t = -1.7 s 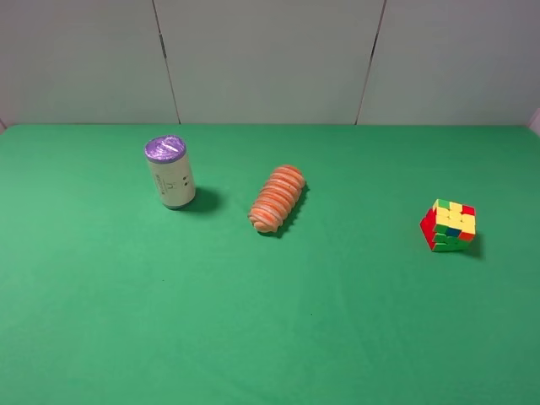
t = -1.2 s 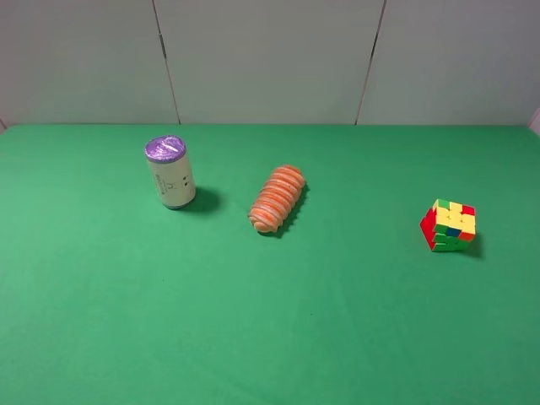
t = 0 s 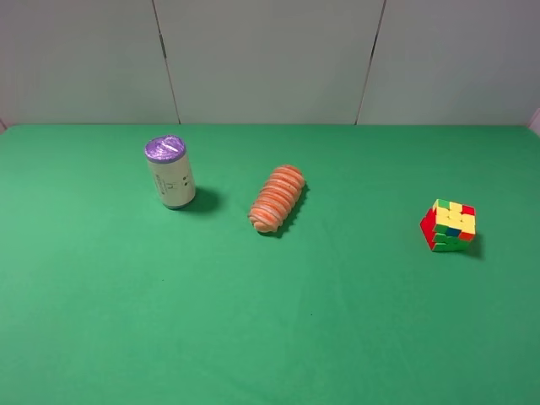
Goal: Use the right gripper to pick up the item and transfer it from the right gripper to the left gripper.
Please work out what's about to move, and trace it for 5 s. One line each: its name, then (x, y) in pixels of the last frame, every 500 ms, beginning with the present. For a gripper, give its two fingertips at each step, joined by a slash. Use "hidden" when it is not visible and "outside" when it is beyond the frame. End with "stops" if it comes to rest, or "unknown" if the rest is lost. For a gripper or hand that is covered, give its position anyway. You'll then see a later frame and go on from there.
multicolored Rubik's cube: (449, 225) (449, 225) (449, 225) (449, 225) (449, 225) (450, 225) (452, 225) (456, 211) (460, 193) (464, 150) (456, 137)
right gripper: outside outside outside (429, 218)/(493, 208) (425, 228)/(486, 222) (425, 235)/(479, 229) (430, 237)/(471, 229) (433, 222)/(473, 214) (436, 205)/(478, 196) (435, 159)/(482, 155) (428, 149)/(476, 143)

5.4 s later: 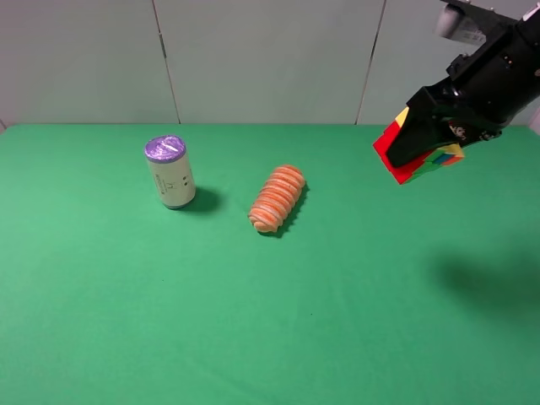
multicolored Rubik's cube: (418, 145) (381, 137) (364, 129) (358, 122) (354, 117) (353, 116) (351, 111) (348, 107) (346, 104) stops
left gripper: outside outside outside (60, 238)/(16, 168) (125, 216)/(89, 148) (163, 225)/(132, 148) (211, 238)/(179, 155) (243, 215)/(203, 125) (256, 182)/(206, 94) (288, 174)/(239, 83) (335, 169)/(291, 72)
right gripper: (391, 160)/(440, 151) (356, 151)/(404, 145) (339, 143)/(388, 143) (333, 136)/(383, 138) (330, 130)/(380, 135) (329, 128)/(379, 134) (326, 121)/(378, 132) (322, 115)/(375, 129) (320, 112)/(373, 128) stops

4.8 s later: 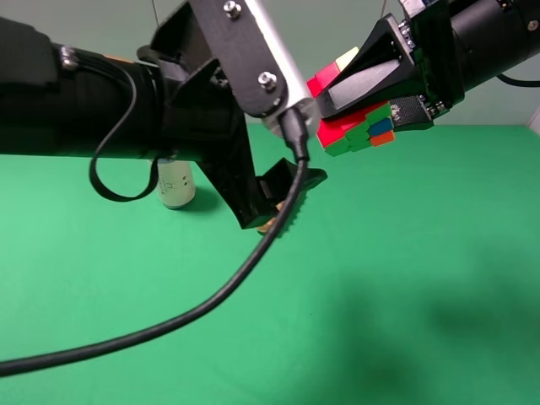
multicolored Rubik's cube: (345, 103) (345, 103) (332, 115) (325, 122) (325, 122) (326, 121) (327, 123) (328, 127) (332, 130) (337, 128) (343, 127)
left gripper: (326, 175)/(280, 79) (350, 159)/(307, 62) (356, 167)/(315, 69) (359, 171)/(321, 79) (358, 171)/(324, 89) (357, 172)/(325, 94) (357, 174)/(326, 97) (359, 178)/(328, 100) stops
right gripper: (319, 111)/(373, 127) (319, 111)/(373, 127) (303, 129)/(359, 138) (293, 141)/(350, 145) (293, 140)/(350, 145) (290, 143)/(355, 150) (288, 147)/(362, 156) (294, 151)/(369, 160) (308, 145)/(379, 155) (328, 125)/(391, 135) (348, 105)/(402, 115)

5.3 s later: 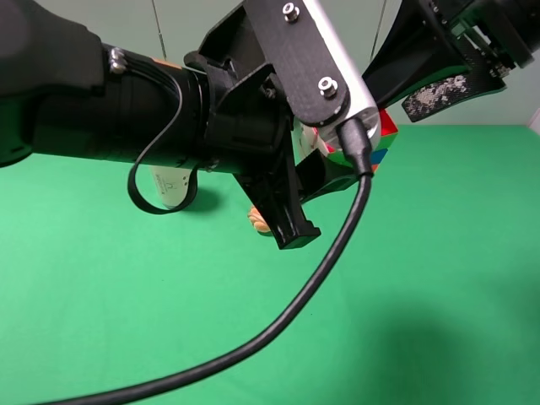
multicolored Rubik's cube: (344, 127) (346, 130) (347, 133) (348, 138) (351, 147) (353, 153) (348, 167) (337, 182) (327, 196) (282, 168) (228, 133)
left gripper: (359, 176)/(331, 100) (360, 180)/(332, 102) (360, 182)/(333, 105) (360, 188)/(334, 110) (361, 198)/(336, 119) (362, 205)/(338, 125) (356, 219)/(334, 139) (345, 232)/(326, 153) (334, 245)/(318, 167) (296, 211)/(277, 142) (248, 166)/(227, 111)
right gripper: (354, 101)/(407, 113) (379, 87)/(433, 92) (458, 68)/(508, 69) (537, 68)/(538, 68) outside outside outside outside outside outside outside

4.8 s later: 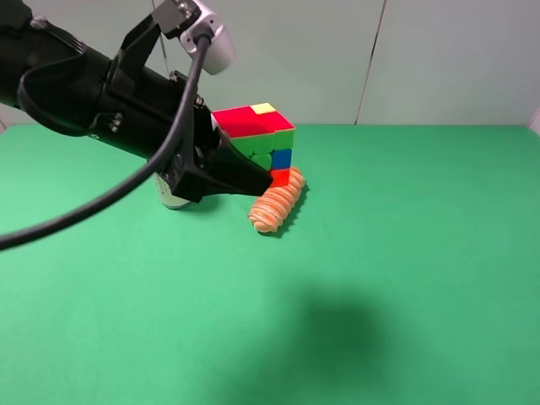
multicolored Rubik's cube: (251, 147) (194, 116) (160, 158) (125, 201) (97, 210) (75, 202) (62, 213) (62, 221) (61, 236) (61, 247) (61, 247)
left gripper: (269, 185)/(248, 123) (218, 141)/(197, 96) (179, 182)/(160, 140) (140, 224)/(122, 184) (110, 233)/(94, 196) (89, 225)/(73, 190) (77, 235)/(61, 201) (81, 237)/(56, 204) (89, 237)/(44, 204) (93, 234)/(31, 201) (66, 193)/(10, 160)

